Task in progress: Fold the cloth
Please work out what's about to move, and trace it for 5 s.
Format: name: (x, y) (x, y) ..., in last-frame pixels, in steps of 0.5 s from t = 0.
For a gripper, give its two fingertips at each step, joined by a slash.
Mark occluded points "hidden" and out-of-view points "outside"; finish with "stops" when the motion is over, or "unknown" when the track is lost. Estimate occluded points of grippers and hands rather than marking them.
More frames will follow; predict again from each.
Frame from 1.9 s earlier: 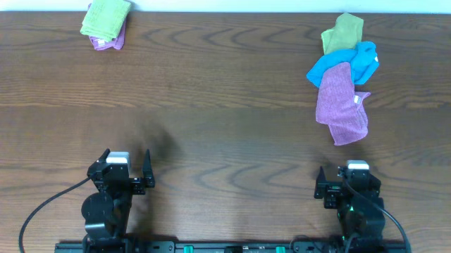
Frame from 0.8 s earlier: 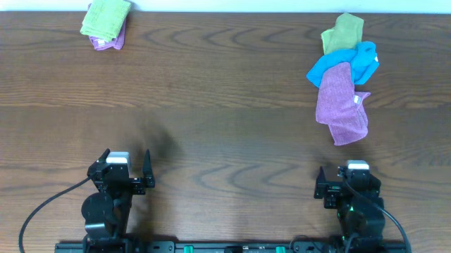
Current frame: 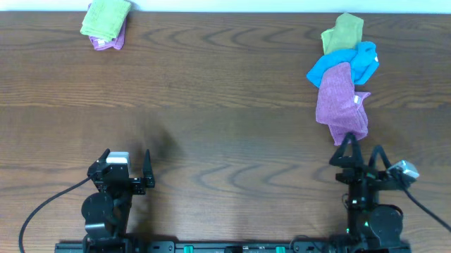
purple cloth: (342, 105) (342, 105) (342, 104) (344, 101) (345, 98) (283, 109) (179, 131) (215, 74) (203, 104) (199, 116) (199, 116)
robot's right gripper: (351, 132)/(376, 145) (337, 99)/(363, 121) (350, 92)/(374, 109) (356, 92)/(365, 98) (362, 86)/(362, 86) (317, 17)/(317, 17) (208, 83)/(208, 83) (183, 48)/(183, 48) (218, 51)/(229, 48) (228, 85)/(252, 75) (214, 124)/(215, 124)

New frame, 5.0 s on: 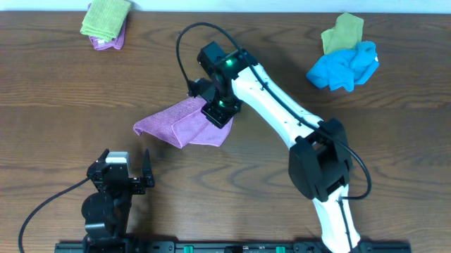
purple cloth: (199, 116) (199, 116) (199, 116) (199, 116) (201, 117) (214, 125) (227, 133) (237, 139) stops
robot's left gripper: (109, 151)/(146, 151) (109, 151)/(146, 151) (109, 151)/(146, 151) (109, 151)/(146, 151) (109, 151)/(146, 151) (109, 151)/(146, 151) (109, 151)/(146, 151) (109, 151)/(146, 151) (109, 151)/(146, 151) (113, 148)/(149, 150) (158, 156)/(176, 158)
robot's right gripper: (214, 124)/(215, 124) (235, 108)/(235, 108) (243, 126)/(243, 126) (220, 133)/(220, 133) (218, 139)/(218, 139) (209, 137)/(209, 137) (224, 148)/(224, 148) (269, 149)/(269, 149) (271, 150)/(271, 150) (274, 102)/(293, 94) (278, 113)/(317, 93)

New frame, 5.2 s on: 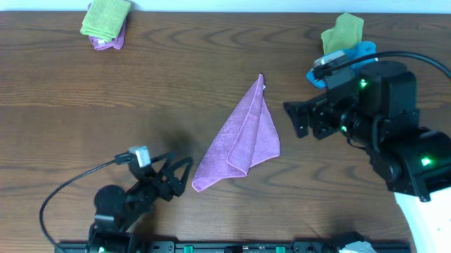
purple cloth: (241, 140) (241, 140) (241, 140) (241, 140) (241, 140) (241, 139) (222, 131) (206, 124) (202, 123) stops
robot's left gripper: (170, 154)/(188, 158) (190, 136)/(215, 141) (217, 148)/(237, 160) (220, 154)/(236, 165) (226, 160)/(237, 167) (232, 159)/(233, 160) (180, 109)/(181, 109) (126, 111)/(146, 112) (154, 135)/(155, 135) (192, 152)/(192, 152) (193, 171)/(194, 171)
robot's right gripper: (285, 105)/(325, 87) (326, 93)/(371, 85) (356, 95)/(400, 94) (357, 95)/(399, 95) (358, 99)/(395, 99) (361, 100)/(391, 99) (361, 100)/(391, 99) (351, 98)/(376, 97) (283, 100)/(283, 100) (254, 107)/(254, 107) (228, 92)/(228, 92)

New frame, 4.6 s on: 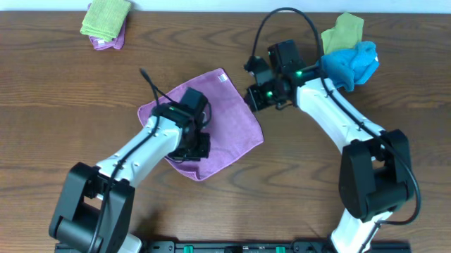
purple cloth: (202, 123) (202, 123) (202, 124) (202, 124) (202, 124) (201, 125) (198, 132) (195, 138) stops
robot's left gripper: (199, 157)/(199, 157) (191, 175)/(191, 175) (172, 176)/(172, 176) (179, 172)/(180, 172) (193, 174)/(193, 174) (189, 184)/(190, 184) (180, 189)/(181, 189) (148, 179)/(149, 179) (153, 130)/(154, 130) (137, 119)/(138, 119) (138, 118)/(138, 118)
robot's right gripper: (244, 98)/(244, 98) (229, 94)/(229, 94) (232, 101)/(232, 101) (255, 99)/(255, 99) (296, 77)/(296, 77) (298, 79)/(298, 79) (304, 76)/(304, 76) (292, 67)/(292, 67) (221, 89)/(221, 89) (220, 88)/(220, 88) (223, 93)/(223, 93)

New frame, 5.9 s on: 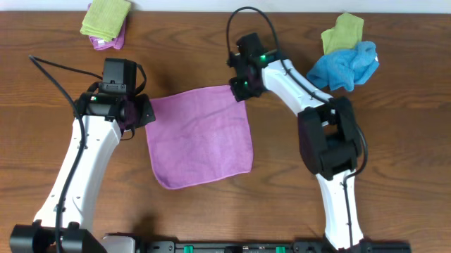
purple cloth: (200, 136) (225, 119) stops
robot's left gripper: (137, 115)/(138, 115) (148, 117)/(149, 117) (156, 115)/(156, 115) (159, 128)/(160, 127) (146, 145)/(146, 145) (168, 155)/(169, 155) (172, 152)/(175, 150) (172, 154)/(182, 148) (175, 155)/(187, 149) (176, 156)/(187, 150) (186, 148)/(187, 148)
robot's right gripper: (240, 95)/(240, 95) (274, 87)/(274, 87) (266, 54)/(266, 54) (279, 73)/(279, 73) (327, 106)/(327, 106) (291, 156)/(291, 156) (287, 148)/(292, 150) (283, 143)/(291, 147) (268, 143)/(276, 146) (265, 144)/(273, 146) (265, 144)/(273, 147)

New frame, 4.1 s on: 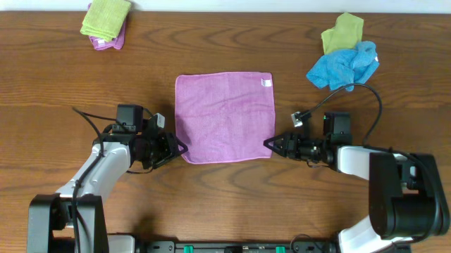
purple cloth: (225, 117) (225, 117) (225, 117) (227, 112) (227, 111) (227, 109) stops
robot's left gripper: (175, 155)/(186, 149) (178, 157)/(188, 151) (187, 147)/(188, 147) (194, 122)/(195, 122) (194, 121)/(194, 121) (194, 121)/(194, 121) (194, 124)/(194, 123) stops
robot's right gripper: (266, 144)/(274, 147) (265, 144)/(273, 146) (265, 144)/(273, 148) (263, 153)/(271, 160) (248, 156)/(257, 164) (255, 143)/(263, 154) (269, 126)/(277, 139) (280, 121)/(288, 135) (272, 122)/(280, 134) (273, 128)/(277, 135) (274, 137)/(278, 145)

